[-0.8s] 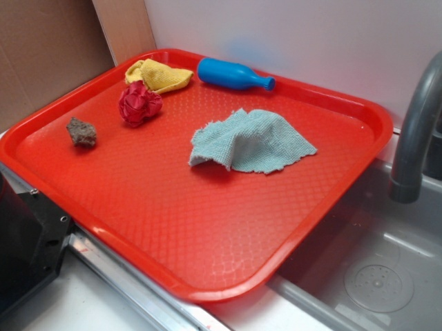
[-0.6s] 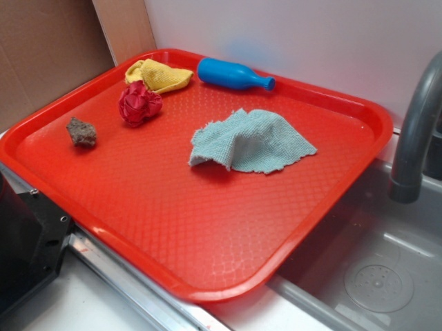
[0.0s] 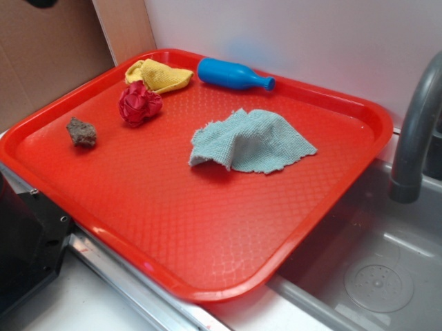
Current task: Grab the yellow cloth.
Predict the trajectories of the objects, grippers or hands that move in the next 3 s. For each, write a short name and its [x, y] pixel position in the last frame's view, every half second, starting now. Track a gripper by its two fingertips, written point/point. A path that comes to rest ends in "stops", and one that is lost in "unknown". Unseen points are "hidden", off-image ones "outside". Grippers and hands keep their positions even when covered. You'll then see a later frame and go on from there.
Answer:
yellow cloth: [158, 76] [158, 76] [158, 76] [159, 76] [162, 78] [157, 73] [156, 50]
robot's right gripper: outside/[51, 1] [75, 7]/[105, 28] [108, 32]/[140, 53] [129, 60]/[158, 80] [139, 73]/[161, 89] [145, 79]/[156, 84] [136, 51]/[148, 56]

